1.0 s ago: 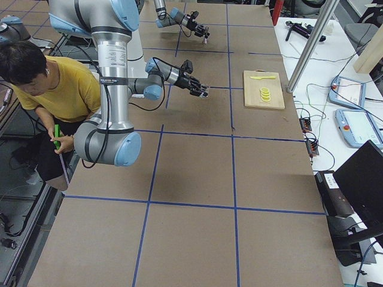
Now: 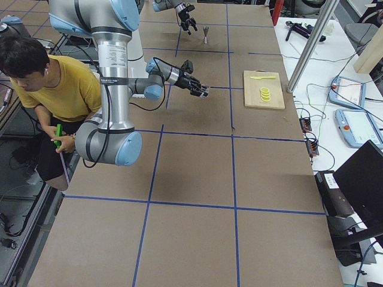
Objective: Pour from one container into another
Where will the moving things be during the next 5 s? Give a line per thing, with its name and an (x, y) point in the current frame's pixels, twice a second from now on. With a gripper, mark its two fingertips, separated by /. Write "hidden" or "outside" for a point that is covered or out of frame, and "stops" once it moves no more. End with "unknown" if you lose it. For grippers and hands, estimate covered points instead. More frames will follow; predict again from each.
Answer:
small clear glass cup: (204, 91) (204, 101) (203, 111) (202, 120) (199, 126) (196, 133) (196, 135) (196, 135) (196, 135) hidden hidden
robot's left gripper: (196, 35)/(190, 38) (192, 27)/(187, 31) (207, 16)/(202, 23) (221, 3)/(217, 10) outside/(219, 4) outside/(219, 4) outside/(219, 4) outside/(219, 3) outside/(219, 3) outside/(217, 4) outside/(214, 5)
robot's right gripper: (207, 90)/(208, 95) (207, 95)/(208, 100) (207, 108)/(207, 113) (204, 123)/(204, 129) (200, 130)/(200, 136) (199, 132)/(199, 139) (198, 131)/(198, 141) (193, 127)/(194, 140) (184, 132)/(186, 145) (182, 136)/(185, 151) (195, 149)/(198, 166)

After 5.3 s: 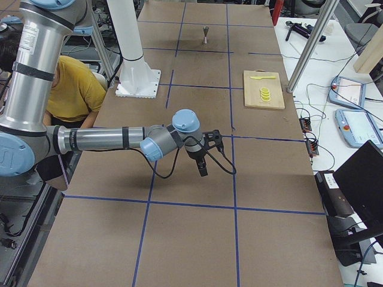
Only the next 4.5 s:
robot's left gripper: (216, 0)/(214, 6) outside/(211, 3) outside outside outside stops
robot's right gripper: (202, 158)/(207, 176) (208, 157)/(211, 178) (207, 158)/(209, 178) (201, 160)/(204, 180) (199, 161)/(203, 181) (197, 163)/(202, 182) (198, 162)/(203, 181) stops

